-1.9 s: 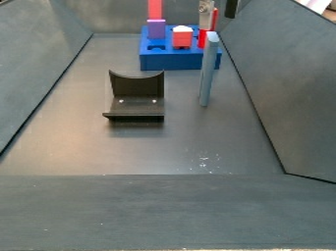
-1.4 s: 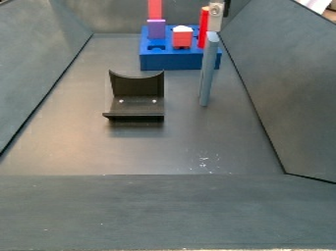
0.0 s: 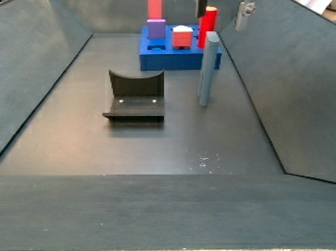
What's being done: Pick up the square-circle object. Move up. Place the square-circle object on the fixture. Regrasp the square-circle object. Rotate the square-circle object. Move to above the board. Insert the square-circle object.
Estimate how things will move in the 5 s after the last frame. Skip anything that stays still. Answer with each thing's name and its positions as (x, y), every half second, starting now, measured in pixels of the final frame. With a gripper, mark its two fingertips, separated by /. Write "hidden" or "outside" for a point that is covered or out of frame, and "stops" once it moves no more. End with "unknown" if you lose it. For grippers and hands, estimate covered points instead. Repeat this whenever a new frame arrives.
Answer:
grey-blue square-circle peg: (208, 69) (208, 69) (208, 69) (208, 69) (208, 69) (210, 59) (212, 46) (213, 28) (215, 16) (206, 6) hidden
gripper: (202, 17)/(236, 28) (197, 18)/(240, 27) (195, 20)/(241, 25) (195, 23)/(241, 24) (193, 48)/(235, 48) (202, 61)/(220, 61) (204, 36)/(223, 37) (207, 3)/(228, 5) outside outside outside

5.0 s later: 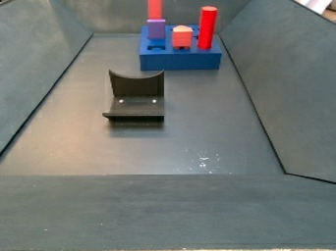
grey-blue square-circle peg: hidden hidden hidden hidden hidden (194, 2) (195, 4) (196, 6) (199, 9) stops

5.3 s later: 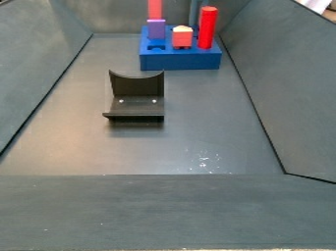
gripper: outside outside outside outside outside outside outside outside outside outside (193, 3)/(194, 6)

